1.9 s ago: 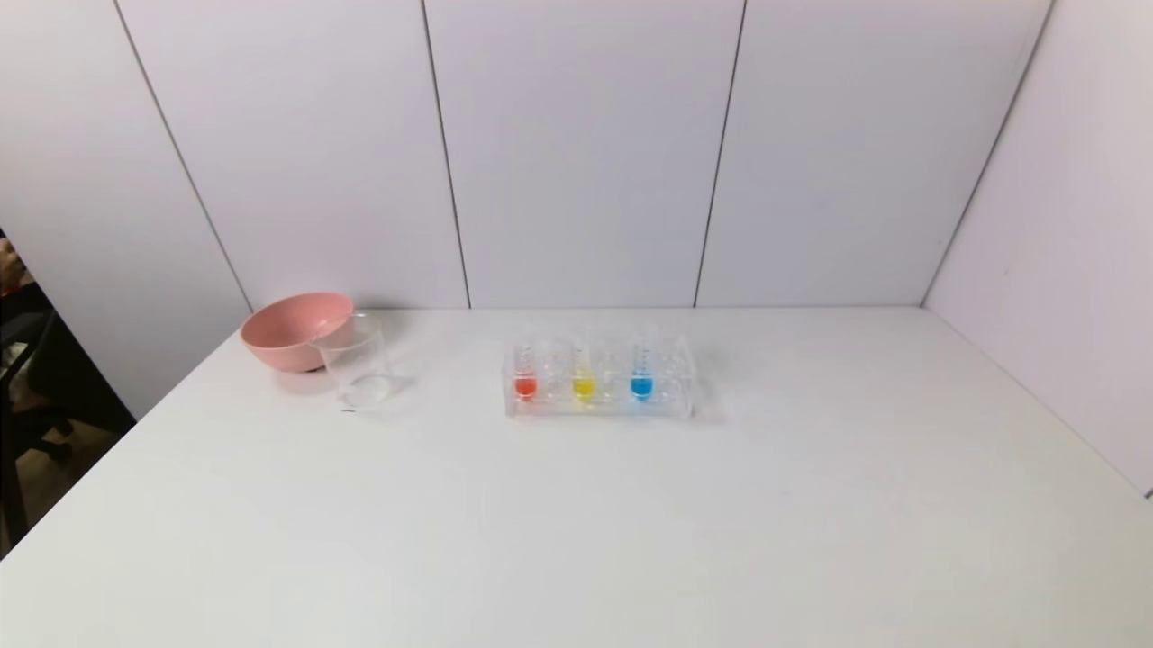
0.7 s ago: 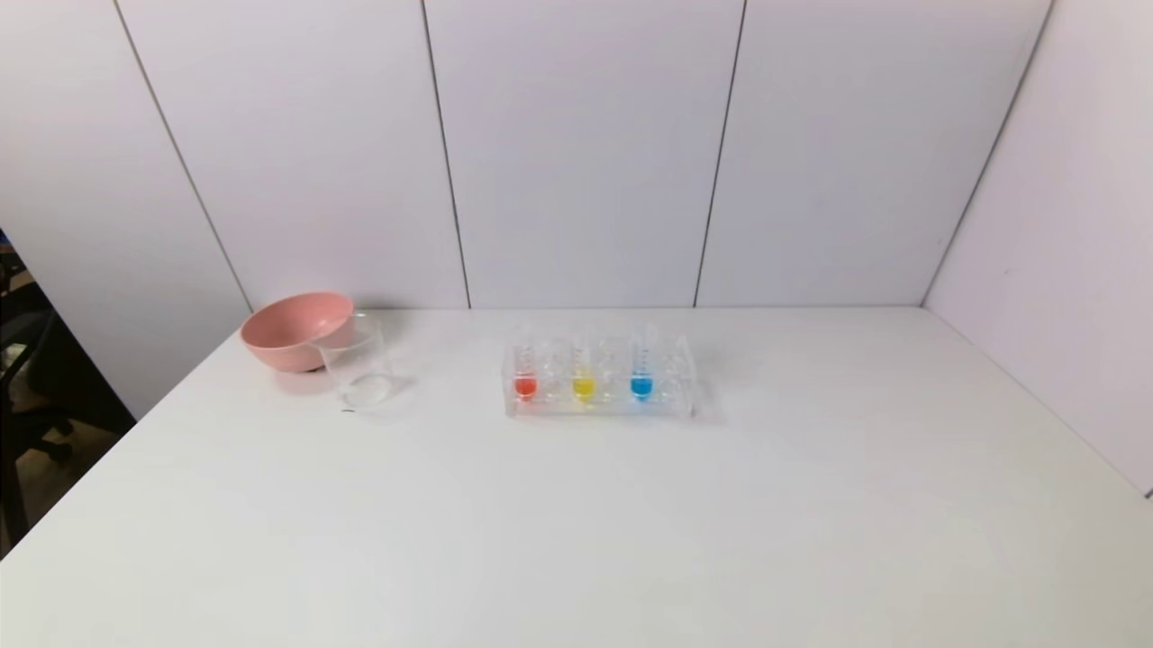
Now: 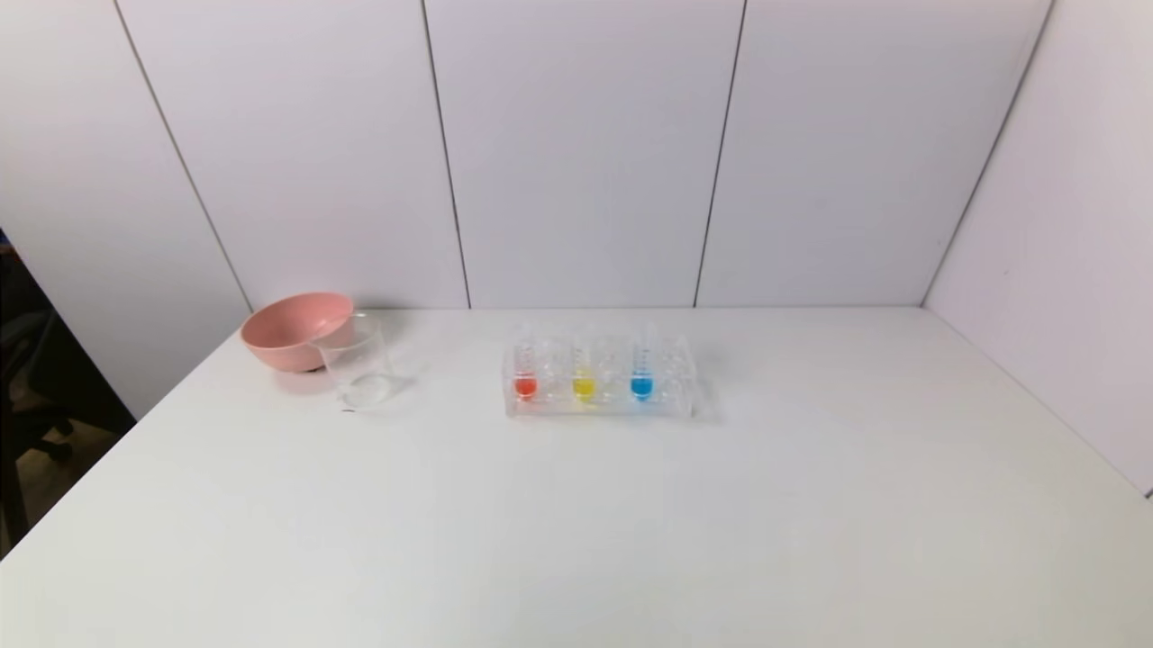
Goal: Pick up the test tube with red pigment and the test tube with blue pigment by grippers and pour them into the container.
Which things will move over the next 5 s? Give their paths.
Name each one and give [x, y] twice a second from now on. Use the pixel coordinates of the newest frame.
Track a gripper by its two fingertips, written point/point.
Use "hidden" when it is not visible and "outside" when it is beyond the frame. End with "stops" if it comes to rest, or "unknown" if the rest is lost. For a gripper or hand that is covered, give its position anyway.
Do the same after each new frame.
robot's left gripper: outside [21, 285]/[138, 297] [192, 210]/[279, 217] [323, 211]/[385, 227] [395, 236]/[441, 261] [436, 265]/[466, 301] [478, 282]/[507, 322] [498, 305]/[526, 343] [509, 322]/[536, 359] [516, 329]/[543, 365] [521, 334]/[546, 368]

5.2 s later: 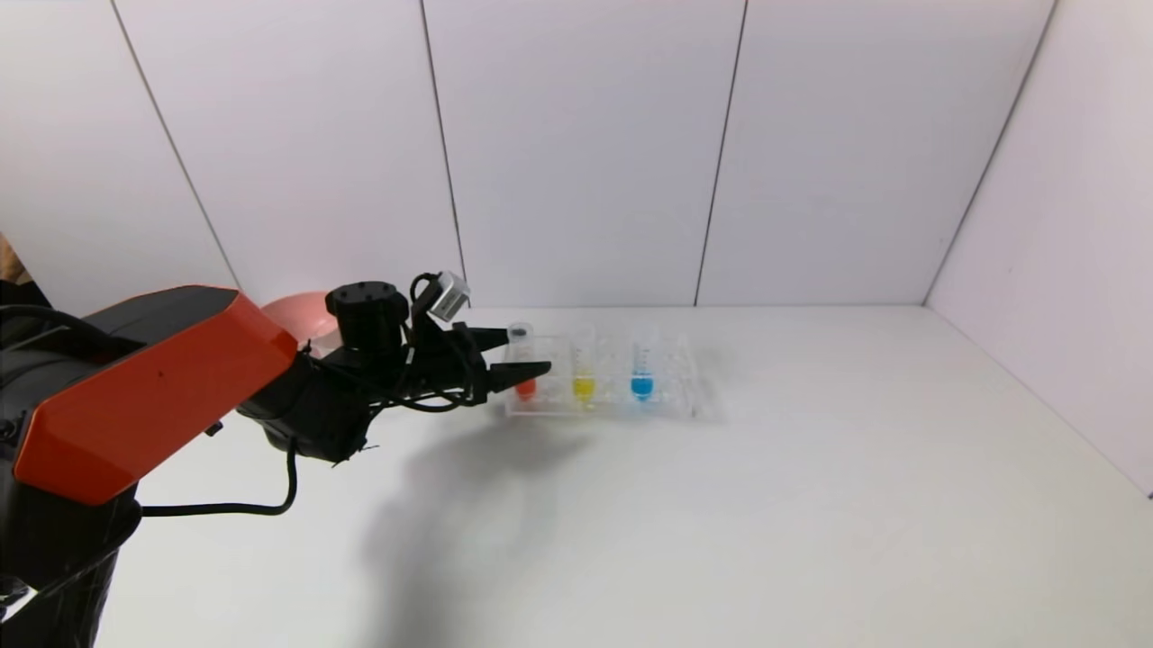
test tube with red pigment: [522, 364] [522, 364] [522, 362] [522, 350] [521, 333] [504, 309] [472, 281] [441, 252] [381, 242] [315, 236] [257, 232]
robot's left gripper: [525, 338]/[544, 363] [532, 347]/[538, 355] [532, 346]/[539, 354] [534, 333]/[540, 342] [530, 312]/[537, 320] [524, 289]/[531, 296] [492, 258]/[504, 263] [442, 225]/[457, 228] [388, 211]/[404, 213] [307, 204]/[325, 205] [246, 208]/[263, 207]

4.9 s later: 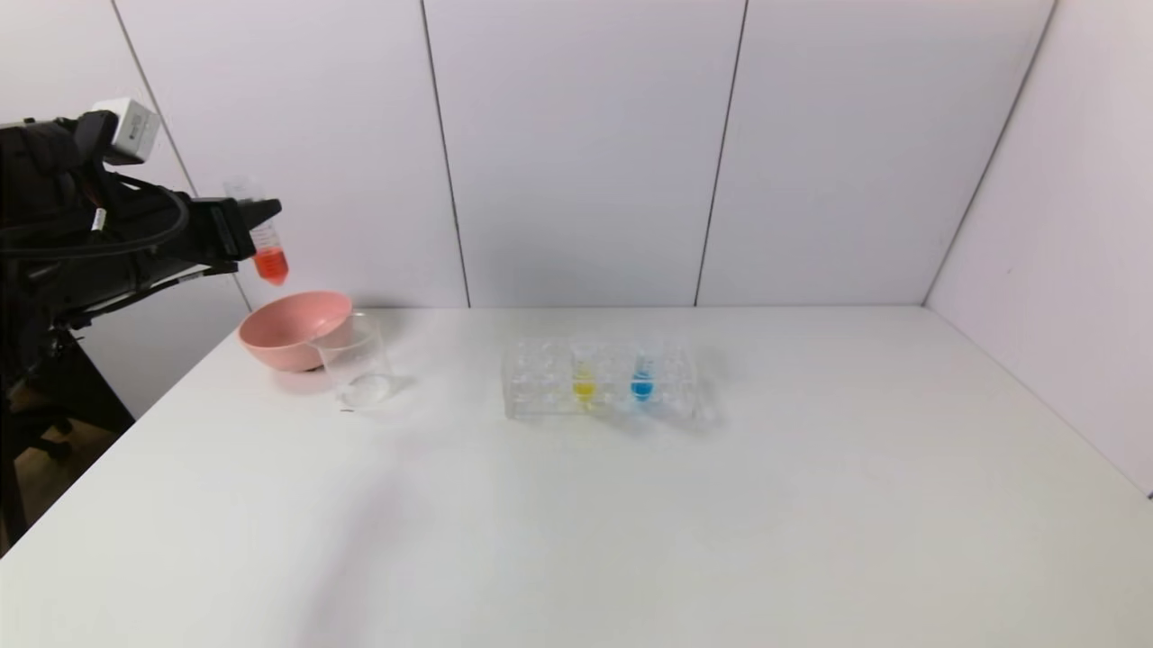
test tube with red pigment: [258, 230] [256, 242] [254, 254] [263, 264] [274, 273] [284, 282] [275, 287] [267, 288] [248, 292] stops
robot's left gripper: [252, 207]/[270, 207] [231, 215]/[248, 213] [247, 230]/[263, 229] [258, 241]/[274, 242] [269, 250]/[284, 253] [287, 257]/[301, 261] [279, 263]/[293, 267] [276, 263]/[289, 268] [259, 268]/[271, 276] [262, 271]/[272, 281] [269, 268]/[276, 280]

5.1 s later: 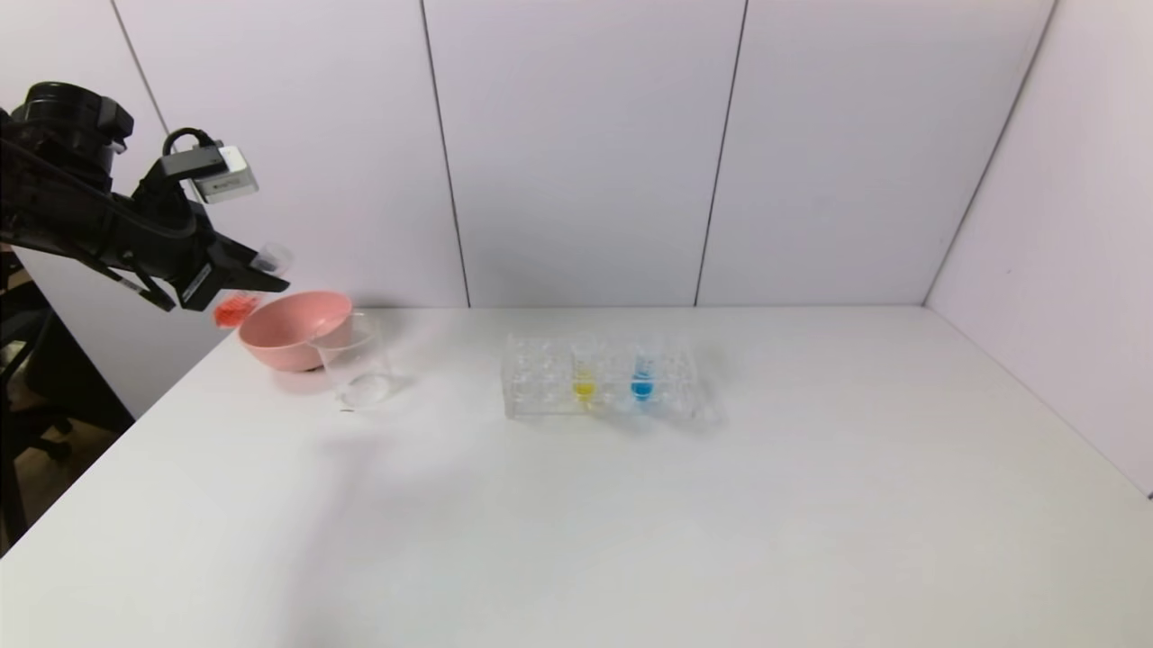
test tube with red pigment: [252, 286] [252, 291] [252, 295] [254, 299] [261, 302] stops
robot's left gripper: [271, 269]/[278, 281] [274, 276]/[280, 289] [270, 284]/[275, 298] [279, 287]/[284, 302] [284, 289]/[288, 305] [287, 288]/[290, 303] [289, 289]/[292, 305] [293, 293]/[295, 309] stops

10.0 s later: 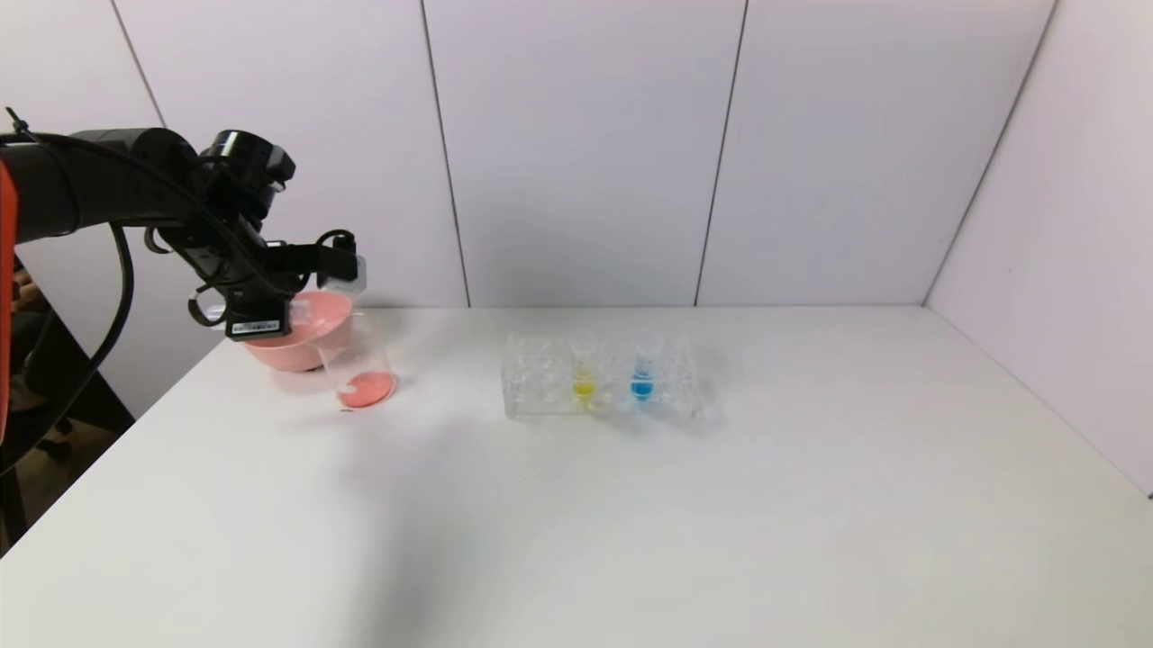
test tube with red pigment: [252, 313] [258, 310] [263, 288] [266, 248] [261, 212] [258, 224] [255, 236] [253, 248] [268, 267] [283, 286] [294, 301]
robot's left gripper: [286, 308]/[286, 325] [290, 305]/[290, 322] [288, 268]/[295, 284] [281, 216]/[299, 225] [258, 178]/[279, 182] [243, 165]/[265, 167] [225, 206]/[246, 207] [258, 230]/[276, 230] [287, 258]/[303, 258] [297, 277]/[317, 277] [278, 275]/[336, 275]

